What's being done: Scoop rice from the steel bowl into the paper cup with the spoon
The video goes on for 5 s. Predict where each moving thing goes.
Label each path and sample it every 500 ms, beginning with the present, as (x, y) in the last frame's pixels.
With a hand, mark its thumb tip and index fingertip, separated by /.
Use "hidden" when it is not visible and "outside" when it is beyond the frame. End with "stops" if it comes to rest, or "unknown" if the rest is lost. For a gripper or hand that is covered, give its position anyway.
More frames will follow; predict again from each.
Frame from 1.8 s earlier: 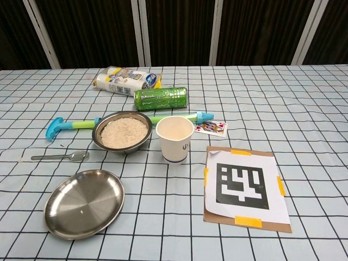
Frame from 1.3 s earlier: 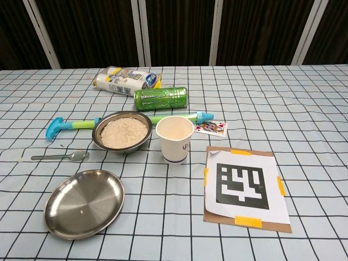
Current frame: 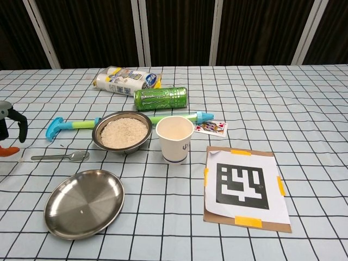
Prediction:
translucent gray plastic spoon: (62, 157) (62, 157) (62, 157) (62, 157) (61, 150) (67, 127) (82, 99) (101, 104) (109, 104) (118, 107) (120, 118)
robot hand: (18, 150)/(22, 141) (29, 155)/(32, 148) (38, 159)/(41, 153) (40, 159)/(43, 154) (40, 151)/(42, 147) (44, 125)/(48, 121) (59, 92)/(63, 89) (82, 91)/(85, 88) (95, 85)/(100, 82) (109, 87)/(114, 85) (112, 100)/(118, 98)

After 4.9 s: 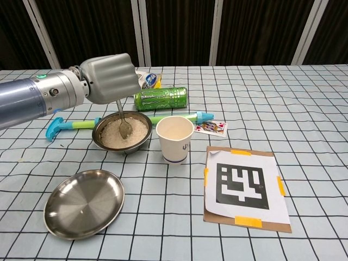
translucent gray plastic spoon: (121, 114) (118, 128) (107, 125) (102, 125) (96, 120) (107, 111) (129, 100) (151, 102) (163, 108) (169, 107) (174, 102)
robot hand: (115, 95)/(121, 93) (104, 115)/(109, 112) (91, 114)/(96, 111) (82, 114)/(86, 111) (74, 112)/(78, 108) (84, 103)/(88, 99) (107, 90)/(111, 86) (130, 90)/(133, 87) (143, 92)/(147, 89) (155, 86)/(160, 83) (167, 78)/(173, 76)

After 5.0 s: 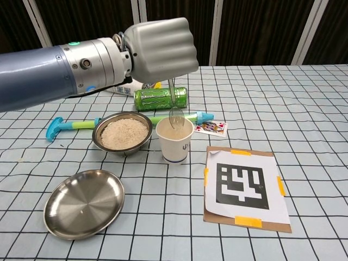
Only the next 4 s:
translucent gray plastic spoon: (174, 102) (169, 102) (169, 101) (156, 101) (118, 114) (87, 160) (89, 182) (84, 191) (84, 191)
robot hand: (167, 78)/(173, 75) (165, 78)/(171, 75) (162, 77)/(168, 74) (142, 78)/(147, 74) (95, 101)/(99, 97) (63, 152)/(67, 147) (65, 175)/(70, 168) (56, 191)/(64, 172) (20, 127)/(34, 115)

